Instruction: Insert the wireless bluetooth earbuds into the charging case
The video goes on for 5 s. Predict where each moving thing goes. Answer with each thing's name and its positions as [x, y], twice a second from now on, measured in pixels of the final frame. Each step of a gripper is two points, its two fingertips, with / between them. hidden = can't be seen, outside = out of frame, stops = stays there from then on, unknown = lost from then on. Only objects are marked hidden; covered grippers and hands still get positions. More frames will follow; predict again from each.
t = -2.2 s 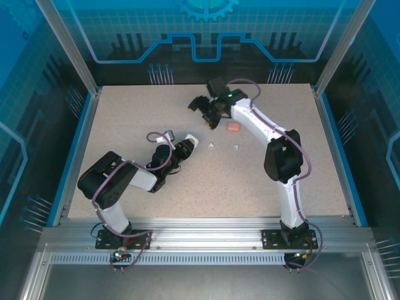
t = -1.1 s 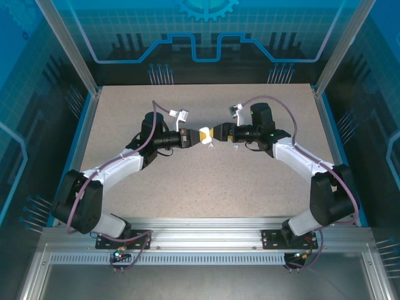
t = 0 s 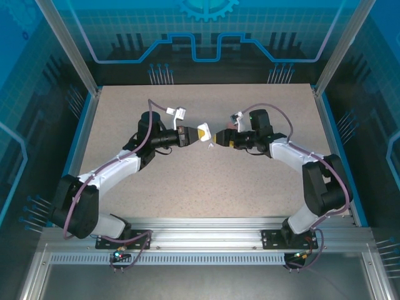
robot's left gripper: [201, 133]/[203, 133] [201, 134]/[203, 134] [200, 136]/[202, 136] [199, 135]/[201, 135] [197, 133]/[199, 133] [185, 131]/[196, 129] [192, 127]/[201, 127] [197, 136]/[202, 136] [202, 139]/[204, 138] [202, 141]/[203, 141] [202, 142]/[204, 142]
robot's right gripper: [214, 139]/[222, 141] [215, 137]/[220, 138] [207, 136]/[211, 137] [206, 136]/[208, 137] [203, 134]/[203, 134] [208, 129]/[208, 129] [213, 132]/[213, 132] [213, 135]/[213, 135] [210, 137]/[210, 137] stops

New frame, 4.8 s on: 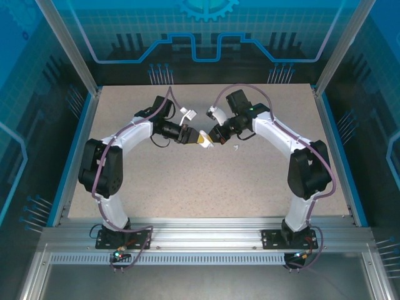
white charging case: [205, 139] [202, 138] [203, 138] [203, 138] [203, 138] [187, 136] [179, 123] [172, 112] [169, 104] stops
robot's left gripper: [202, 142]/[203, 142] [203, 143]/[205, 143] [202, 141]/[204, 141] [200, 142]/[203, 141] [201, 142]/[202, 142] [187, 143]/[190, 144] [179, 127]/[183, 129] [172, 115]/[177, 117] [170, 107]/[175, 109] stops
robot's right gripper: [209, 138]/[209, 138] [207, 137]/[207, 137] [208, 137]/[208, 137] [208, 137]/[208, 137] [208, 137]/[208, 137] [218, 118]/[228, 116] [218, 135]/[230, 137] [212, 134]/[224, 138] [212, 142]/[221, 146] [210, 143]/[218, 147] [204, 144]/[215, 145]

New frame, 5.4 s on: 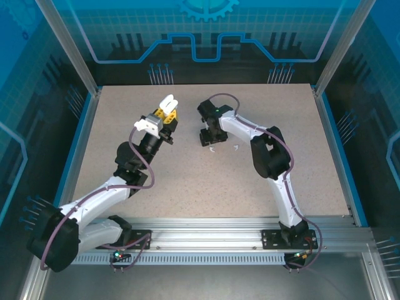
white charging case: [168, 104] [169, 105] [169, 106] [169, 106] [169, 106] [169, 106] [170, 106] [170, 106] [169, 106] [194, 111] [205, 96]
white earbud: [212, 149] [212, 149] [212, 149] [212, 149] [212, 149] [212, 149] [212, 149] hidden hidden hidden [204, 96]
robot's left gripper: [169, 108]/[174, 110] [170, 109]/[175, 111] [170, 109]/[175, 111] [169, 108]/[174, 111] [169, 108]/[174, 111] [170, 109]/[175, 111] [170, 109]/[175, 112] [170, 109]/[175, 112] [170, 109]/[174, 112] [194, 113]/[198, 116] [206, 99]/[210, 103]
robot's right gripper: [206, 144]/[216, 141] [207, 146]/[216, 143] [206, 147]/[215, 145] [209, 150]/[217, 148] [208, 151]/[216, 148] [208, 150]/[214, 148] [209, 149]/[212, 148] [215, 138]/[218, 137] [219, 116]/[223, 115] [216, 87]/[219, 87] [206, 93]/[208, 92]

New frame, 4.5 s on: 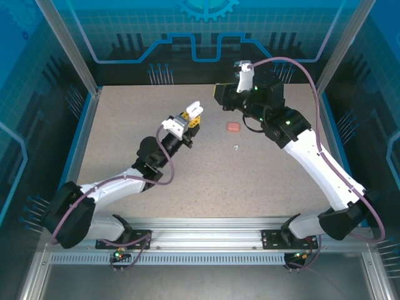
white charging case: [194, 111] [205, 96] [204, 92] [204, 92] [204, 92] [204, 93] [205, 93] [205, 93] [204, 92] [202, 92] [201, 95]
robot's left gripper: [194, 113]/[198, 116] [206, 100]/[210, 103] [205, 95]/[210, 98] [206, 95]/[210, 98] [205, 96]/[210, 99] [205, 96]/[209, 99] [205, 96]/[209, 99] [205, 98]/[210, 100] [205, 97]/[210, 100] stops
robot's right gripper: [216, 87]/[220, 87] [206, 93]/[208, 92] [204, 91]/[207, 90] [204, 93]/[206, 93] [206, 93]/[208, 92] [206, 92]/[208, 92] [204, 94]/[206, 93] [205, 97]/[206, 96] [203, 96]/[209, 94] [202, 93]/[207, 93] [199, 92]/[208, 91]

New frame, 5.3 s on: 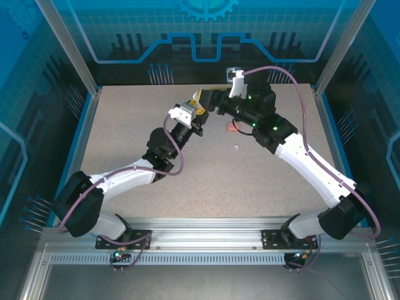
white charging case: [199, 96] [200, 99] [201, 101] [201, 102] [200, 102] [203, 104] [205, 107] [205, 108] [206, 110] [204, 113] [202, 117]
white earbud: hidden [202, 100] [202, 102] [202, 103] [202, 104] [202, 107] [202, 111] [202, 113] [202, 115] hidden hidden
robot's left gripper: [201, 100]/[206, 103] [200, 101]/[204, 103] [201, 105]/[205, 108] [201, 106]/[205, 108] [201, 106]/[205, 109] [203, 108]/[207, 111] [205, 110]/[210, 113] [206, 113]/[210, 116] [207, 114]/[211, 117] [207, 115]/[211, 118] [204, 122]/[208, 125]
robot's right gripper: [200, 92]/[211, 90] [207, 107]/[217, 101] [204, 116]/[212, 110] [202, 115]/[208, 111] [204, 112]/[207, 110] [204, 111]/[207, 109] [204, 108]/[207, 106] [208, 108]/[215, 104] [204, 113]/[210, 109] [206, 114]/[211, 110] [208, 117]/[210, 117]

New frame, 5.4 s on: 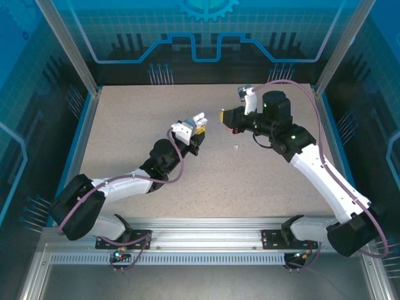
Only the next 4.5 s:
white charging case: [200, 121] [187, 117] [179, 114] stops
robot's left gripper: [199, 124]/[203, 126] [178, 116]/[183, 118] stops
robot's right gripper: [222, 113]/[223, 113] [215, 154]/[216, 154] [207, 158]/[209, 159] [208, 157]/[219, 161] [205, 157]/[216, 161] [196, 143]/[205, 146] [197, 155]/[208, 157] [201, 158]/[210, 161] [201, 157]/[208, 159] [201, 157]/[205, 158]

